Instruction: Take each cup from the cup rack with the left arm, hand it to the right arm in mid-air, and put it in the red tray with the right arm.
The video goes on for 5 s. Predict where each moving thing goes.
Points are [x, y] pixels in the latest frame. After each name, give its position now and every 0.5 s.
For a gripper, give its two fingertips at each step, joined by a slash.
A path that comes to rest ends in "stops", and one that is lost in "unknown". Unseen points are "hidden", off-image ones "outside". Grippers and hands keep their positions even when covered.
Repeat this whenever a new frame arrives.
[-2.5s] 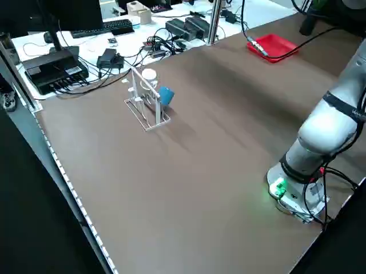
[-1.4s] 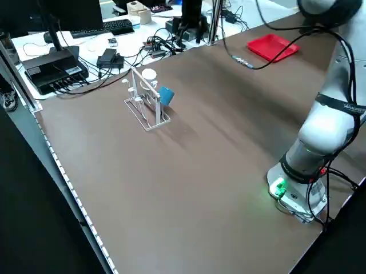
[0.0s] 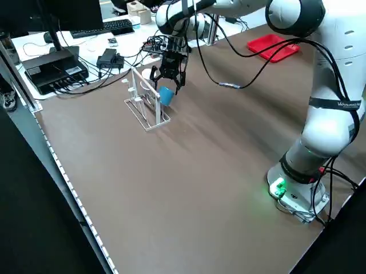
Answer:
blue cup: [165, 96] [165, 96] [164, 94] [163, 93] [170, 79] [180, 60] [204, 46] [240, 36] hidden hidden hidden
left gripper: [155, 90]/[176, 94] [156, 91]/[176, 96] [156, 90]/[174, 94] [155, 88]/[173, 93] [162, 74]/[180, 79] [173, 54]/[191, 59] [197, 41]/[214, 43] [232, 34]/[249, 30] outside outside outside

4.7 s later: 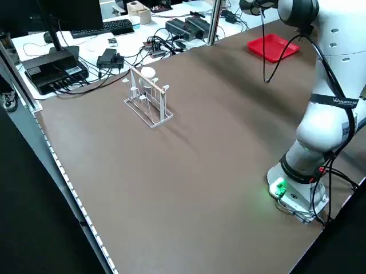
left gripper: outside outside outside outside outside outside outside outside [232, 35]/[250, 27] [200, 39]/[220, 36] [168, 43]/[189, 46]

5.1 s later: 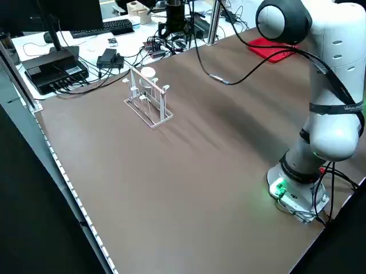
white mug: [148, 78] [148, 78] [148, 78] [148, 78] [148, 78] [148, 78] [147, 71] [146, 58] [170, 46] [196, 38] hidden
left gripper: [164, 43]/[185, 47] [152, 58]/[171, 63] [147, 63]/[165, 69] [142, 68]/[159, 74] [141, 69]/[157, 76] [141, 71]/[155, 77] [140, 64]/[154, 71] [139, 51]/[153, 57] [162, 41]/[179, 44] [186, 35]/[205, 35] outside

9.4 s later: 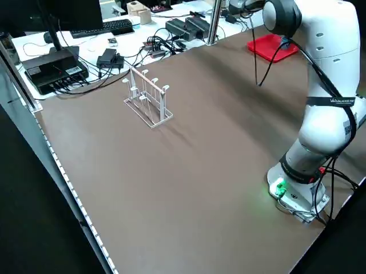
white mug: hidden hidden hidden hidden hidden [267, 32] [268, 38] [269, 44] stops
left gripper: outside outside [188, 30]/[207, 27] [183, 27]/[202, 25] [177, 24]/[197, 22] [174, 22]/[194, 19] [173, 20]/[193, 17] [173, 19]/[192, 16] [175, 15]/[194, 10] stops
right gripper: outside outside outside outside outside [270, 29]/[273, 31] [271, 35]/[275, 37] [273, 41]/[276, 43] [270, 42]/[281, 45] [269, 41]/[284, 46] outside

